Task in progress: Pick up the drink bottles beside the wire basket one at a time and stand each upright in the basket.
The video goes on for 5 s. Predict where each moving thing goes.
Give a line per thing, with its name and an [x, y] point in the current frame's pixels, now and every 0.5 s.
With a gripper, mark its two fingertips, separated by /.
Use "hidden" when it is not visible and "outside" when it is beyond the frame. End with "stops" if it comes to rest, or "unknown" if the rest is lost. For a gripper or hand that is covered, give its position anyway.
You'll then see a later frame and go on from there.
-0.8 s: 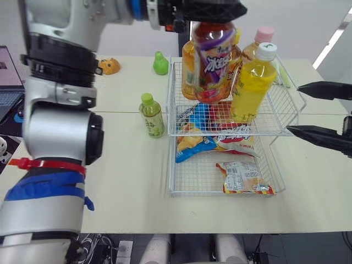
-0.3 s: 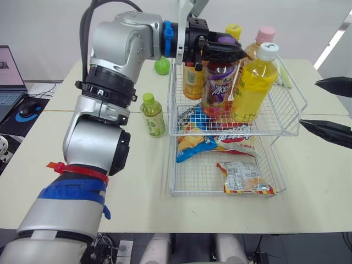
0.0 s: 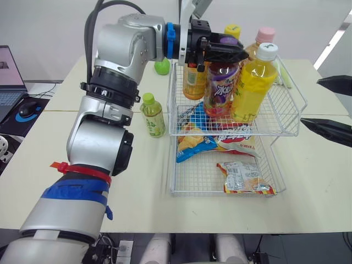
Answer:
purple-capped iced tea bottle: [222, 79] [221, 81] [221, 82] [221, 82] [225, 82] [227, 82] [227, 82] [228, 82] [228, 82] [228, 82] [224, 82]
green-capped green tea bottle: [152, 116] [152, 116] [152, 116] [152, 116] [155, 116] [157, 116] [157, 116] [159, 116] [150, 111] [148, 47] [173, 38]
left gripper: [249, 55]/[241, 40] [253, 49]/[243, 31] [222, 20]/[211, 11] [147, 46]/[131, 35] [120, 96]/[98, 83] [149, 102]/[125, 94] [170, 94]/[146, 89] [166, 91]/[152, 89] [156, 85]/[145, 83] outside [213, 0]/[207, 0]
right gripper: [300, 119]/[316, 82] [298, 117]/[314, 81] [297, 117]/[314, 80] [281, 124]/[292, 83] [261, 132]/[267, 87] [254, 133]/[260, 89] [255, 132]/[261, 89] [255, 132]/[261, 89] [260, 128]/[267, 85] [269, 126]/[279, 84] [274, 126]/[284, 85]

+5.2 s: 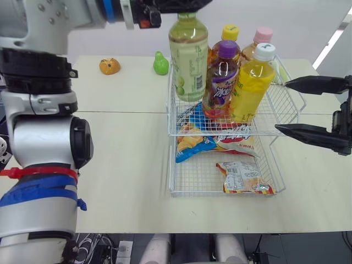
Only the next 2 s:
green-capped green tea bottle: [189, 53] [193, 81] stops
left gripper: [213, 0]/[207, 0] [216, 45]/[207, 33] [217, 47]/[208, 35] [173, 46]/[158, 28] [129, 45]/[107, 21]
right gripper: [274, 126]/[284, 85] [276, 125]/[287, 84] [282, 120]/[294, 79] [294, 113]/[308, 74] [306, 107]/[323, 69]

